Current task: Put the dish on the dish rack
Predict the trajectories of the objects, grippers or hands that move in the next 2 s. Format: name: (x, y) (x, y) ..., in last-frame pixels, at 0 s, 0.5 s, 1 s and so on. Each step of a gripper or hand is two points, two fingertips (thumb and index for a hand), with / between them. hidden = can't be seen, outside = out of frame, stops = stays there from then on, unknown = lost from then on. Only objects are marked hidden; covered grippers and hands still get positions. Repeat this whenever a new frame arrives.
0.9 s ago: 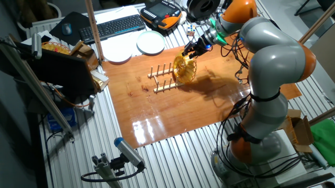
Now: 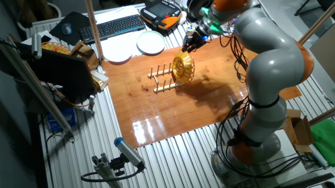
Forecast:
human hand: outside outside (118, 7)/(127, 8) (116, 16)/(123, 18) (121, 21)/(126, 22)
gripper: (183, 51)/(189, 52) (186, 51)/(187, 51) (190, 53)/(190, 53) (194, 55)/(194, 55) (196, 56)/(196, 56)

